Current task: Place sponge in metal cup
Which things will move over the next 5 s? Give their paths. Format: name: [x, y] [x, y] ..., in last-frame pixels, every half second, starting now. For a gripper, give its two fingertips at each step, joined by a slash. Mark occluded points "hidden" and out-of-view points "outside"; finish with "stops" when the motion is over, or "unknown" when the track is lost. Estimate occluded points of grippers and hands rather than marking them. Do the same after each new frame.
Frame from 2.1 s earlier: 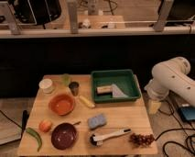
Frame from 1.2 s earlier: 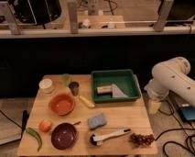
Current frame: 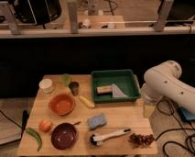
robot's right gripper: [147, 118]/[141, 95] [143, 121]/[137, 98] [139, 125]/[133, 101] [135, 129]/[129, 104] [127, 131]/[120, 107] [123, 133]/[116, 109] [116, 136]/[109, 112] [108, 137]/[102, 113] [106, 136]/[100, 113] [105, 135]/[99, 113] [104, 134]/[98, 113]

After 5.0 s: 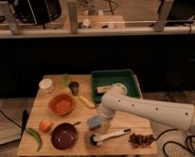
robot's right gripper: [104, 134]/[98, 113] [103, 133]/[97, 113] [103, 132]/[97, 112] [102, 131]/[96, 112] [103, 132]/[97, 112] [102, 128]/[97, 112] [102, 129]/[97, 114] [103, 131]/[96, 112] [102, 131]/[94, 112] [100, 132]/[93, 112] [100, 130]/[94, 116]

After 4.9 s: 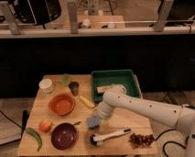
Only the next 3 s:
blue sponge: [96, 122] [96, 123] [98, 122] [99, 120] [101, 117] [100, 111] [99, 106]
robot's right gripper: [100, 131]/[94, 115] [98, 126]/[96, 121] [99, 123]/[99, 122] [101, 121]/[101, 120] [103, 119]/[103, 118] [102, 112]/[102, 110] [101, 107]/[100, 106]

